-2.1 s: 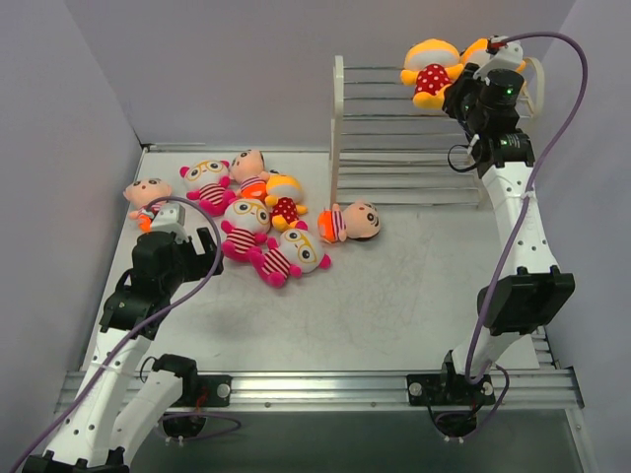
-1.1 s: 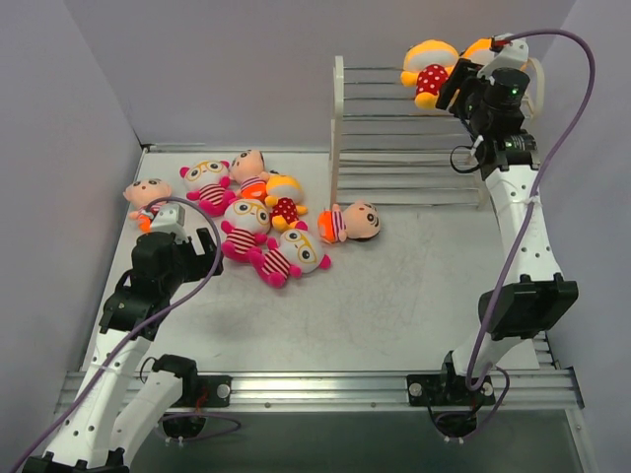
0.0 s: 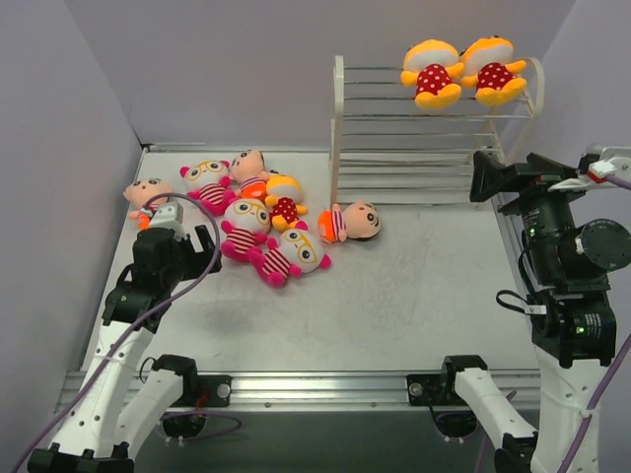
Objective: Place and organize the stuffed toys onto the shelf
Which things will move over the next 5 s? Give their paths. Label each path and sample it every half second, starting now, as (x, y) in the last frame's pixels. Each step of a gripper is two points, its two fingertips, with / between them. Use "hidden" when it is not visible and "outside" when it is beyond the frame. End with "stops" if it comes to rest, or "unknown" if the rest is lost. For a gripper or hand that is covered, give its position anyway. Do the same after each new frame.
yellow frog plush in red polka-dot outfit: (285, 201) (285, 201) (284, 201) (284, 201) (282, 200) (275, 196) (267, 191) (262, 188) (268, 196) (273, 202) (282, 206)
robot's left gripper: (186, 258)/(219, 252) (201, 237)/(231, 227) (256, 200)/(283, 193) (266, 203)/(288, 197) (276, 203)/(276, 203) (267, 175)/(268, 174) (252, 183)/(253, 183) (254, 197)/(254, 197) (261, 206)/(261, 206) (264, 209)/(264, 209) (256, 213)/(272, 206)
robot's right gripper: (478, 148)/(526, 149) (433, 196)/(472, 191) (426, 211)/(466, 203) (423, 215)/(462, 208) (424, 217)/(464, 211) (408, 211)/(444, 205) (365, 237)/(396, 227) (313, 261)/(344, 246) (275, 255)/(306, 240) (281, 243)/(290, 238) (290, 243)/(291, 243)

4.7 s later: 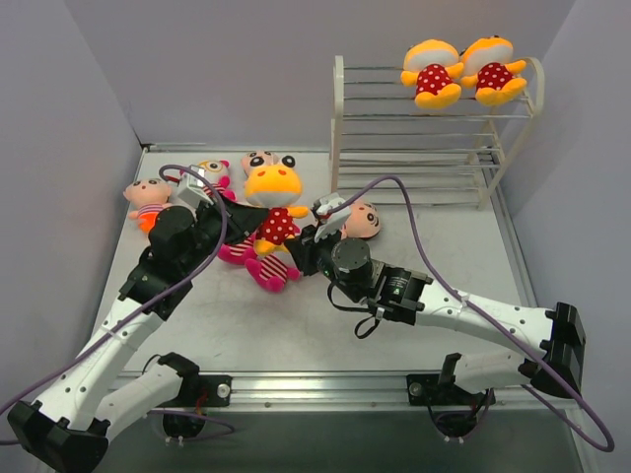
yellow frog plush in red polka-dot outfit: (275, 203) (288, 208) (338, 151) (382, 97) (393, 64) (385, 55) (382, 56) (376, 62) (371, 69) stops
robot's left gripper: (265, 210)/(267, 210) (245, 212)/(268, 204) (192, 216)/(220, 202) (184, 250)/(218, 243) stops
robot's right gripper: (286, 241)/(286, 241) (303, 235)/(304, 234) (347, 198)/(349, 198) (396, 133)/(398, 132) (406, 89)/(408, 88) (395, 79)/(397, 78) (392, 80)/(393, 79) (383, 83)/(384, 82) (379, 87)/(380, 87) stops

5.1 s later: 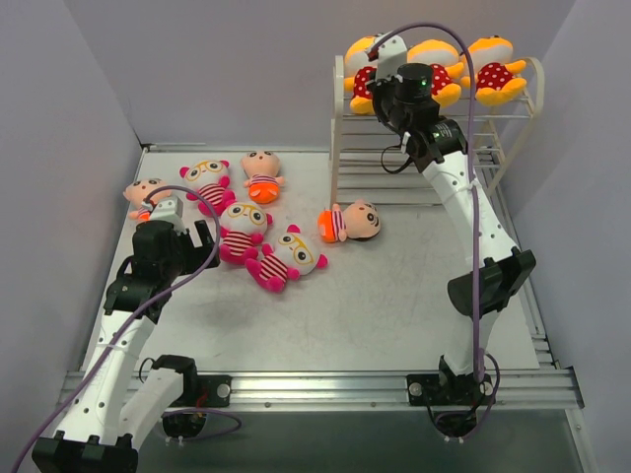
robot's left gripper: (183, 255)/(218, 248) (183, 255)/(218, 248) (183, 255)/(218, 248) (184, 255)/(218, 248) (184, 254)/(218, 248) (184, 254)/(218, 248) (184, 254)/(218, 248) (185, 254)/(219, 249) (186, 254)/(220, 249) (208, 261)/(239, 256) (244, 267)/(274, 267)
robot's right gripper: (378, 92)/(379, 91) (377, 92)/(386, 88) (371, 90)/(392, 82) (378, 80)/(408, 73) (376, 82)/(403, 80) (379, 80)/(401, 79) (391, 78)/(415, 77) (462, 106)/(500, 109) (474, 168)/(523, 172) (444, 222)/(485, 223) (421, 238)/(456, 236)

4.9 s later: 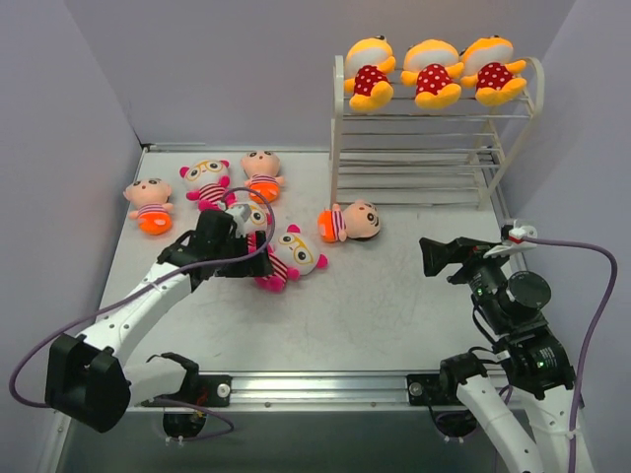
pink and white panda plush with glasses: (286, 259) (286, 259) (286, 259) (287, 261) (287, 262) (293, 251) (291, 248) (290, 243) (289, 238) (294, 232) (301, 229)
robot's left gripper: (242, 270)/(272, 270) (259, 239)/(289, 244) (279, 238)/(303, 246) (292, 248)/(298, 249) (292, 244)/(292, 244) (286, 236)/(286, 235) (281, 229)/(282, 228) (282, 230)/(282, 230) (277, 228)/(277, 228) (283, 218)/(283, 217) (288, 217)/(288, 217)
robot's right gripper: (422, 238)/(457, 237) (417, 240)/(451, 238) (417, 241)/(451, 238) (414, 244)/(448, 241) (389, 255)/(419, 251) (340, 279)/(366, 268) (299, 293)/(325, 279) (287, 286)/(309, 275) (287, 280)/(311, 271) (291, 279)/(313, 274) (301, 269)/(316, 267)

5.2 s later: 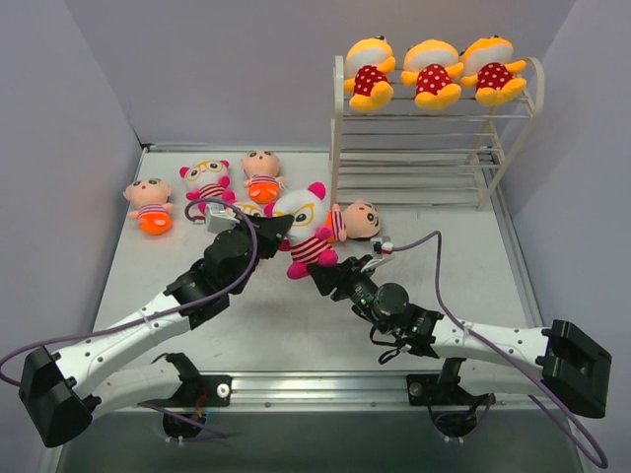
pink and white panda plush with glasses: (303, 229) (313, 224) (363, 219) (402, 218) (428, 210) (443, 198) (448, 187) (448, 182) stops
robot's left gripper: (290, 217)/(290, 217) (286, 225)/(295, 214) (233, 219)/(256, 204) (184, 230)/(215, 220) (188, 233)/(222, 231) (186, 236)/(221, 234) stops
robot's right gripper: (309, 266)/(315, 265) (325, 258)/(326, 258) (360, 253)/(360, 253) (398, 247)/(398, 247) (430, 232)/(430, 232) (441, 221)/(442, 222) (446, 207)/(447, 208) (446, 202)/(447, 202) stops

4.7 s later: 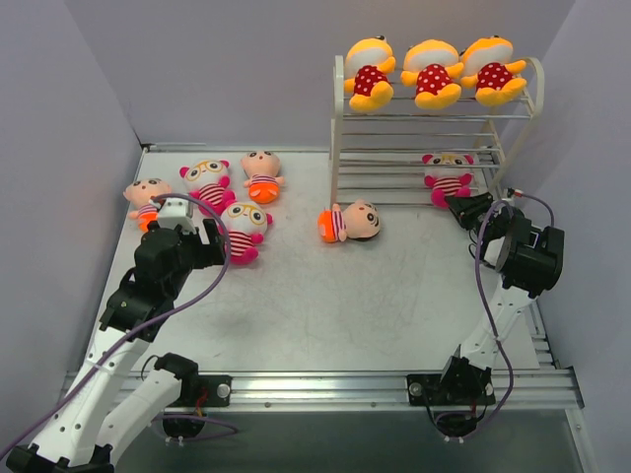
robot's right gripper: (446, 199)/(447, 201) (447, 197)/(449, 203) (447, 198)/(448, 199) (450, 190)/(450, 191) (450, 191)/(451, 196) (448, 195)/(450, 205) (452, 192)/(454, 202) (457, 186)/(460, 195) (457, 184)/(461, 193) (453, 188)/(457, 197) (451, 193)/(456, 202)

